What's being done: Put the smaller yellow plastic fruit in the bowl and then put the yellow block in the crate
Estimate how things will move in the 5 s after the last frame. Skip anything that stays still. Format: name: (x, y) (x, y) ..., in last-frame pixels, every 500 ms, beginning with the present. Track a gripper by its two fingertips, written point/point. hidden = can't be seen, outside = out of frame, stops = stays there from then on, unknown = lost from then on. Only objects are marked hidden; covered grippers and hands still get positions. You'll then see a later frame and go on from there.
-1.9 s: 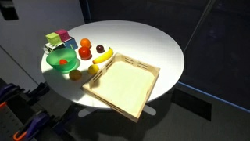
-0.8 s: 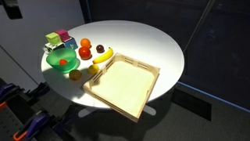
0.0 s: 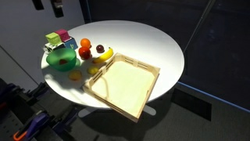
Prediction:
gripper: (60, 18)/(42, 12) (79, 30)/(63, 24) (85, 42)/(73, 35) (87, 45)/(76, 38) (87, 45)/(76, 38) (90, 51)/(79, 44) (92, 57)/(81, 50) (92, 63)/(82, 56) (94, 66)/(84, 59) (96, 67)/(87, 60) (97, 69)/(87, 62)

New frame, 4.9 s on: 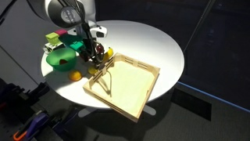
yellow plastic lemon: (93, 69) (93, 69) (93, 69) (92, 63) (91, 58) (89, 52) (81, 47) (72, 45) (66, 48) (60, 51) (59, 56)
gripper: (97, 69)/(87, 62) (97, 69)/(87, 63) (96, 70)/(89, 65) (96, 69)/(91, 65) (96, 63)/(90, 59) (91, 52)/(85, 49) (84, 46)/(77, 44) (76, 45)/(68, 44) (69, 47)/(60, 46) (64, 50)/(55, 50) (63, 55)/(53, 55)

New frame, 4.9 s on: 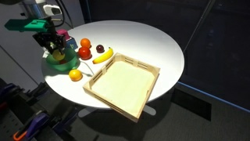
yellow plastic lemon: (59, 55) (60, 64) (61, 65) stops
gripper: (63, 55)/(54, 54) (63, 59)/(52, 58) (66, 58)/(50, 57) (63, 55)/(48, 53) (65, 48)/(52, 45) (65, 47)/(53, 43) (65, 47)/(52, 44) (66, 44)/(53, 40) (64, 41)/(52, 38) (62, 36)/(50, 33) (57, 33)/(46, 31)

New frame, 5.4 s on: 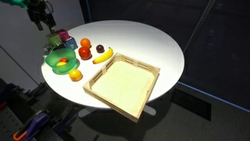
yellow-green block: (54, 39) (54, 40) (54, 40) (54, 39) (54, 38) (54, 36) (54, 33) (59, 32) (65, 35) (73, 40) (81, 45)
gripper: (53, 34)/(42, 31) (52, 38)/(42, 34) (54, 39)/(44, 35) (57, 40)/(47, 37) (56, 41)/(51, 39) (56, 38)/(50, 36) (56, 33)/(50, 31) (60, 33)/(55, 31) (67, 37)/(61, 34) (76, 41)/(71, 38) (82, 47)/(77, 43)

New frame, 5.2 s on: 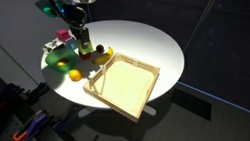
yellow-green block: (85, 47) (95, 53) (106, 60) (105, 67) (105, 74) (106, 74) (107, 72) (109, 72) (109, 72) (110, 75) (111, 79)
gripper: (85, 49)/(81, 45) (95, 56)/(91, 51) (105, 63)/(102, 56) (105, 71)/(103, 64) (104, 79)/(101, 72) (107, 78)/(102, 71) (109, 74)/(102, 70) (112, 74)/(103, 71) (111, 75)/(103, 71) (112, 75)/(104, 71) (114, 79)/(106, 75)

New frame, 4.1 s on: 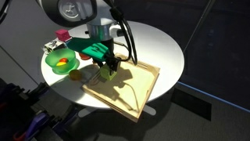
yellow-green block: (109, 72) (110, 76) (111, 79) (112, 82) stops
gripper: (111, 75)/(103, 71) (112, 75)/(104, 72) (114, 80)/(106, 76) (115, 84)/(107, 80) (117, 85)/(107, 80) (119, 83)/(104, 76) (120, 79)/(105, 73) (120, 75)/(105, 68) (117, 69)/(102, 63) (111, 63)/(97, 58) (103, 58)/(89, 54)

